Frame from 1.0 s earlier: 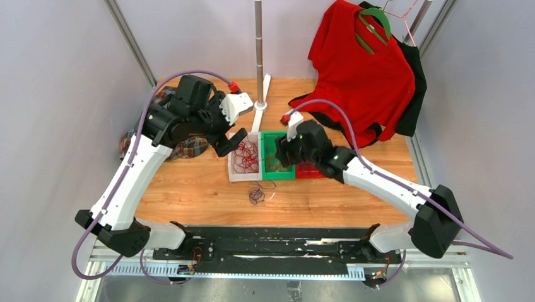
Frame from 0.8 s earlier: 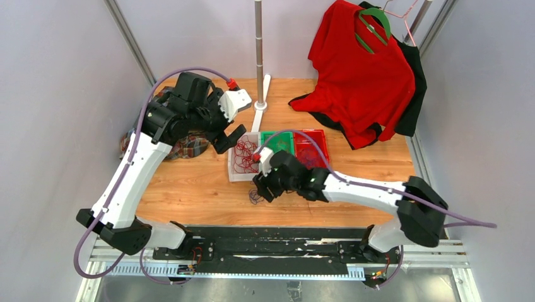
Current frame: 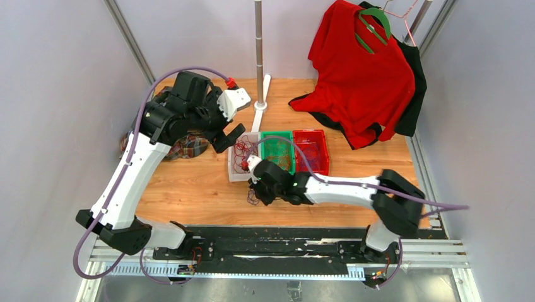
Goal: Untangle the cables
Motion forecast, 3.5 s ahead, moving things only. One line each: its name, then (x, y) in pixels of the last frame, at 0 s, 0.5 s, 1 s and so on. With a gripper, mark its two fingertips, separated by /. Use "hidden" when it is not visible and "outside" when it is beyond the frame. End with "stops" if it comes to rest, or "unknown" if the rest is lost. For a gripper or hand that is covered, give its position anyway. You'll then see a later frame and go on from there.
thin purple cable: (258, 194) (270, 164) (292, 150) (308, 155) stops
robot's left gripper: (221, 118)/(235, 142) (220, 116)/(235, 140) (220, 116)/(235, 140) (219, 115)/(234, 139) (197, 126)/(217, 137) (195, 144)/(216, 148) (186, 136)/(209, 138) (188, 149)/(210, 151)
robot's right gripper: (257, 196)/(257, 195) (274, 166)/(274, 165) (296, 146)/(296, 145) (304, 141)/(319, 137) (358, 141)/(377, 146) (376, 165)/(394, 172) (368, 153)/(386, 158) (359, 154)/(378, 156)

